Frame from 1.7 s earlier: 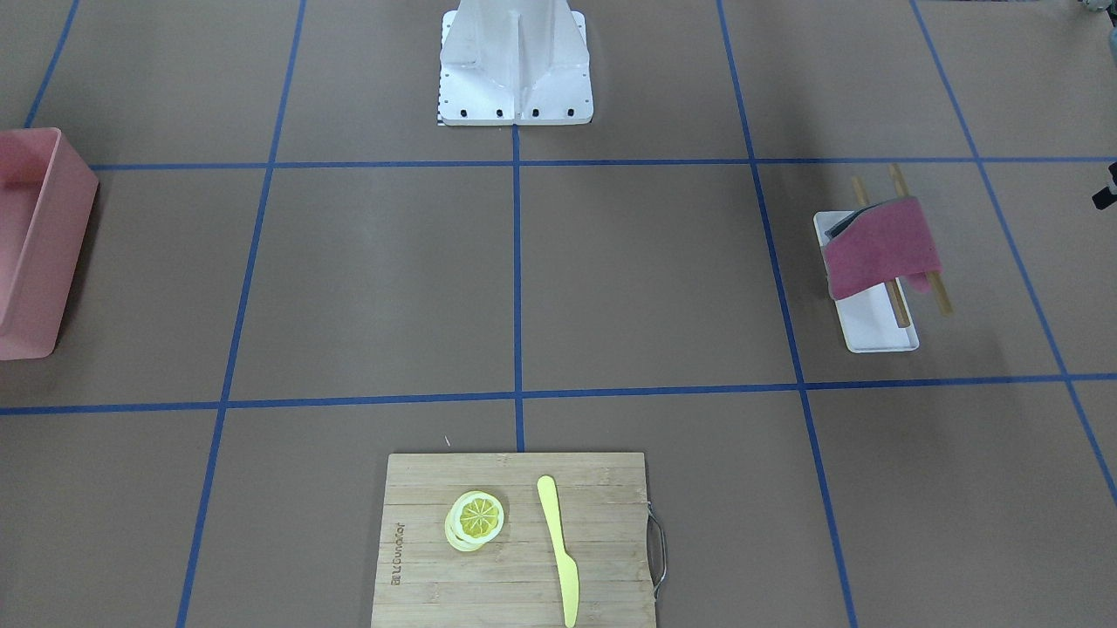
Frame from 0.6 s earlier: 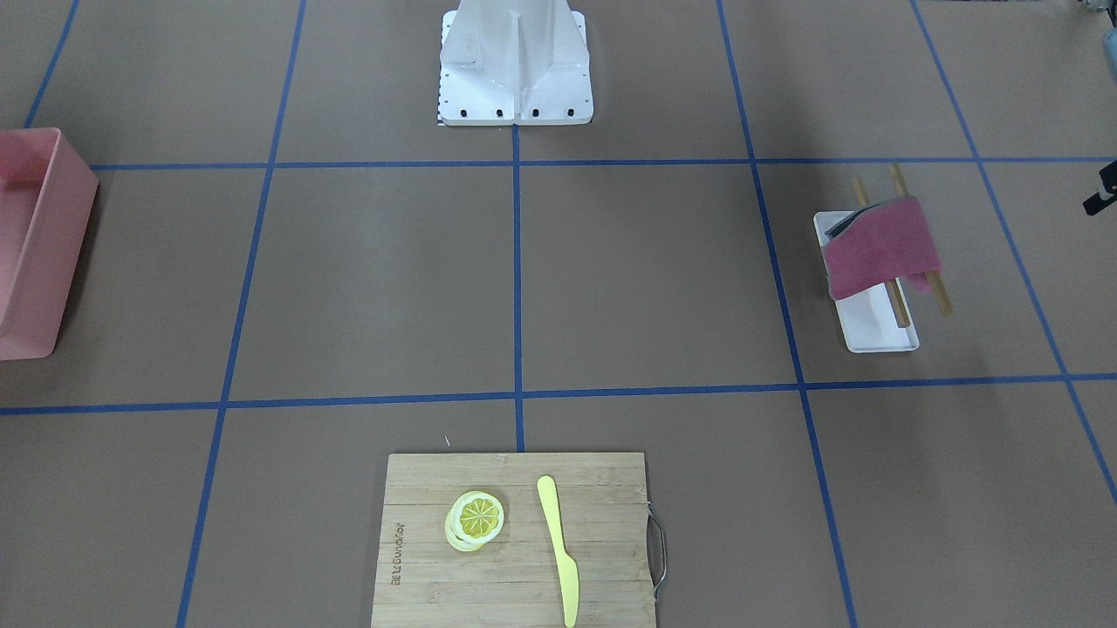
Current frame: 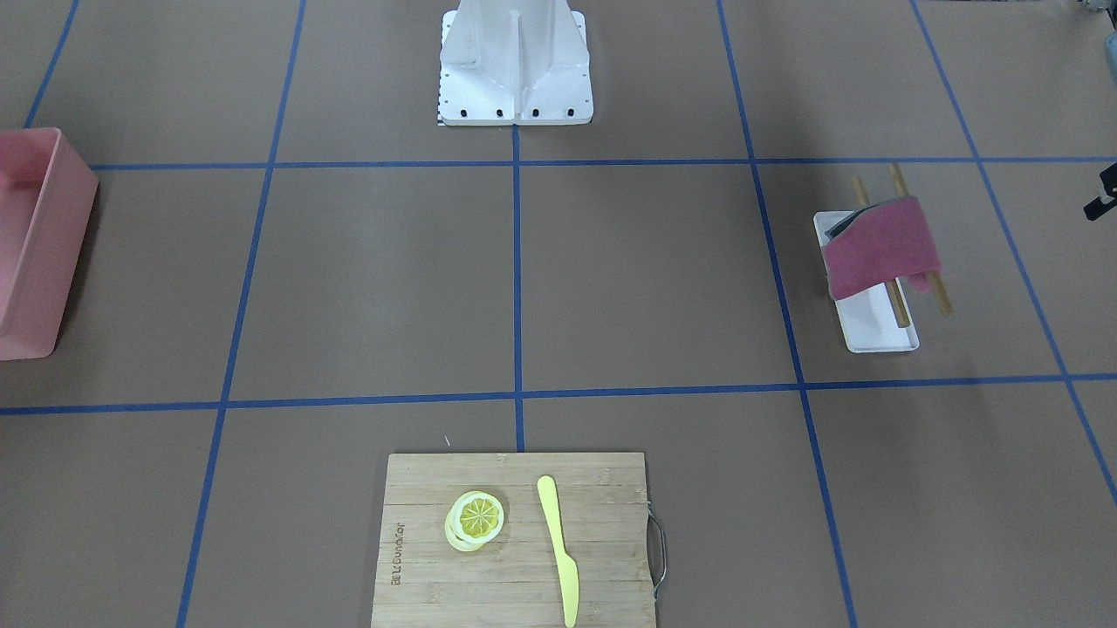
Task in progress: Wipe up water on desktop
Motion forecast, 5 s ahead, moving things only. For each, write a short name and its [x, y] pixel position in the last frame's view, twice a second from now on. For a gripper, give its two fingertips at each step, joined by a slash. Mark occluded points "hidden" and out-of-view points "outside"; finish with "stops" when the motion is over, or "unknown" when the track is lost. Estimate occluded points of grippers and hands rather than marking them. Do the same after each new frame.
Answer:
robot's left gripper: outside/[1090, 216] outside/[1084, 216] outside/[1082, 219] outside/[1084, 224] outside/[1084, 224] outside/[1089, 238] outside/[1103, 244] outside/[1072, 244] [1031, 246]/[977, 237] [960, 240]/[909, 231] [970, 239]/[914, 230]

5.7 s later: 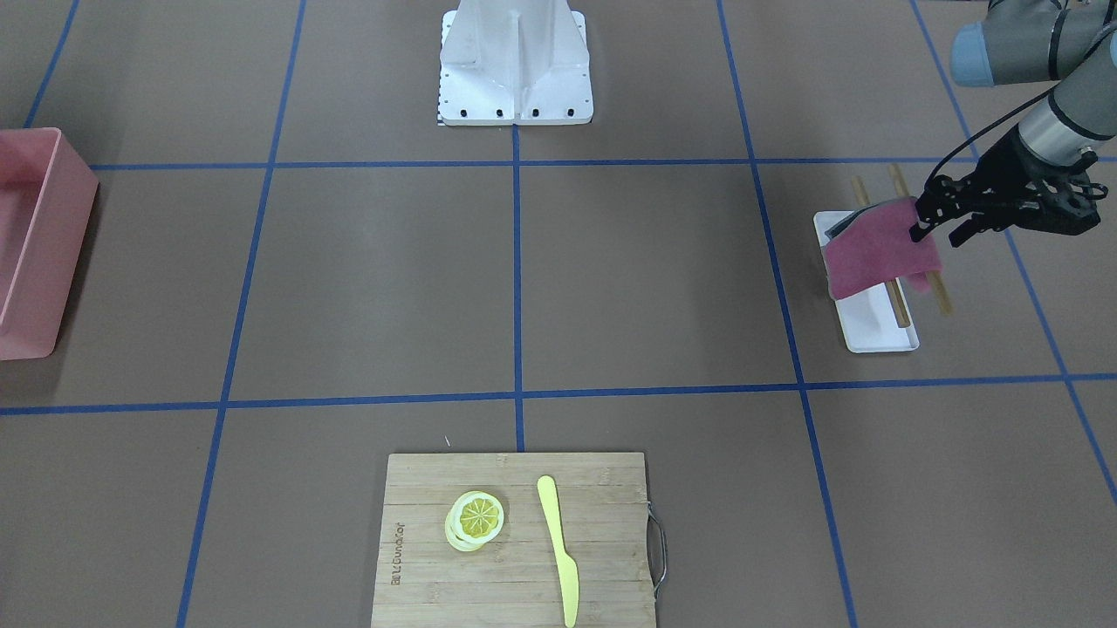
pink cloth: [881, 248] [883, 246] [875, 242] [862, 236] [705, 233] [593, 248] [506, 270] [477, 276] [468, 278] [459, 279] [457, 271]
robot's left gripper: [959, 241]/[911, 234] [933, 238]/[920, 236] [922, 226]/[919, 226] [887, 213]/[884, 212] [732, 211]/[730, 211] [571, 216]/[568, 216] [497, 240]/[494, 240] [469, 261]/[466, 262] [466, 264]/[463, 265] [458, 250]/[455, 251] [449, 236]/[446, 237]
robot's right gripper: outside outside outside outside [18, 223]/outside [156, 211]/[103, 269] [329, 198]/[281, 260] [447, 185]/[401, 242] [469, 185]/[420, 240] [469, 195]/[416, 248] [473, 199]/[422, 248]

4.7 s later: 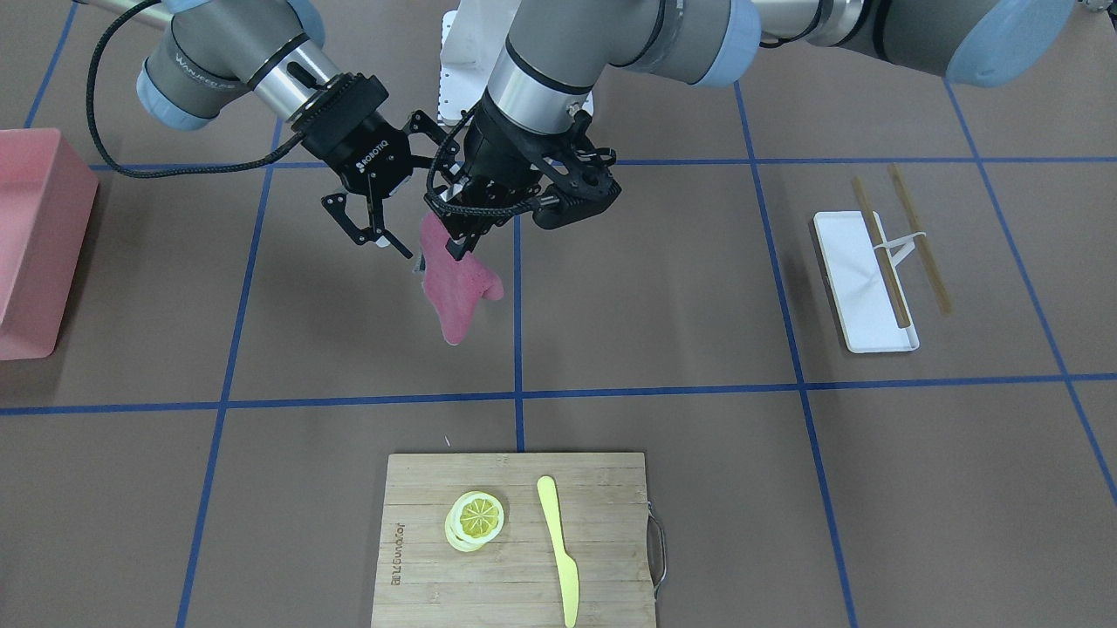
pink cloth: [456, 279] [459, 266] [462, 253] [463, 247] [442, 244] [380, 243] [292, 245] [349, 254] [323, 264] [287, 275] [306, 270]
robot's left gripper: [453, 243]/[450, 243] [448, 234]/[445, 235] [455, 231]/[435, 235] [522, 217]/[460, 222] [584, 229]/[529, 228] [589, 230]/[534, 229] [596, 229]/[542, 228] [672, 245]/[619, 241] [802, 265]/[749, 261] [898, 267]/[844, 261] [986, 262]/[931, 254]
robot's right gripper: [471, 197]/[418, 248] [471, 204]/[430, 243] [458, 215]/[454, 219] [464, 220]/[460, 223] [457, 219]/[453, 220] [356, 217]/[352, 217] [256, 221]/[251, 222] [373, 225]/[369, 225] [455, 223]/[451, 222] [342, 245]/[338, 245] [266, 243]/[261, 243]

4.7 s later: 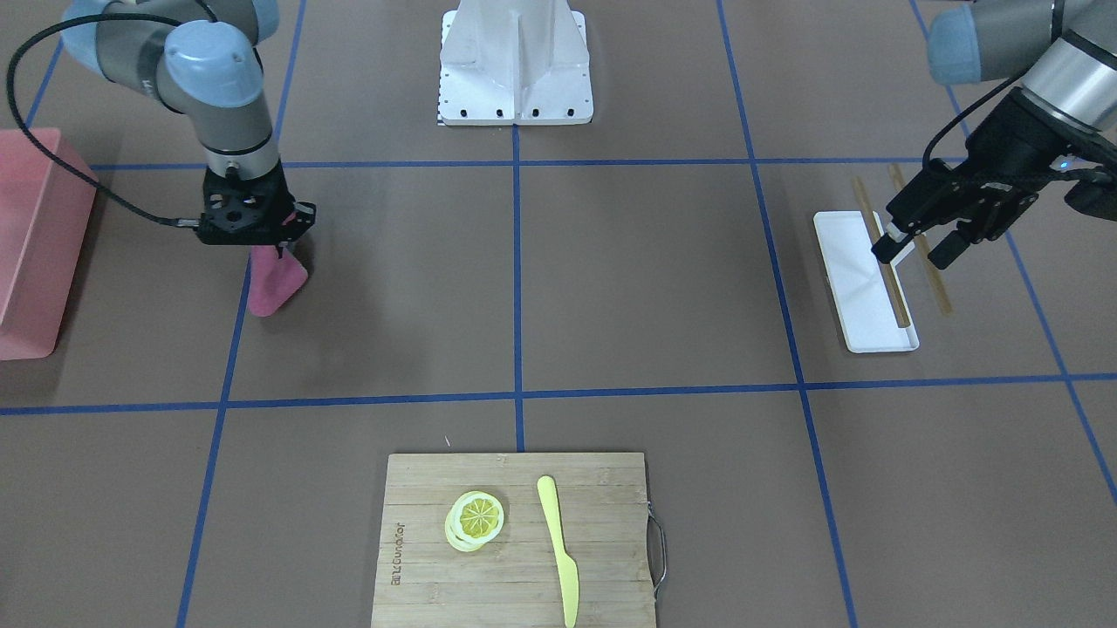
pink cloth: [274, 279] [325, 265] [366, 258] [365, 251] [154, 241] hidden [7, 253] stops
robot's left gripper: [932, 265]/[879, 259] [1006, 259]/[949, 250] [1041, 260]/[982, 250] [1052, 263]/[993, 255] [1070, 269]/[1010, 261] [1100, 270]/[1036, 261] [1101, 262]/[1038, 255] [1096, 247]/[1036, 244] [1098, 229]/[1041, 217] outside/[1115, 203] outside
robot's right gripper: [284, 245]/[279, 245] [318, 238]/[314, 238] [442, 211]/[438, 211] [342, 222]/[338, 222] [156, 210]/[151, 210] outside outside outside outside outside outside

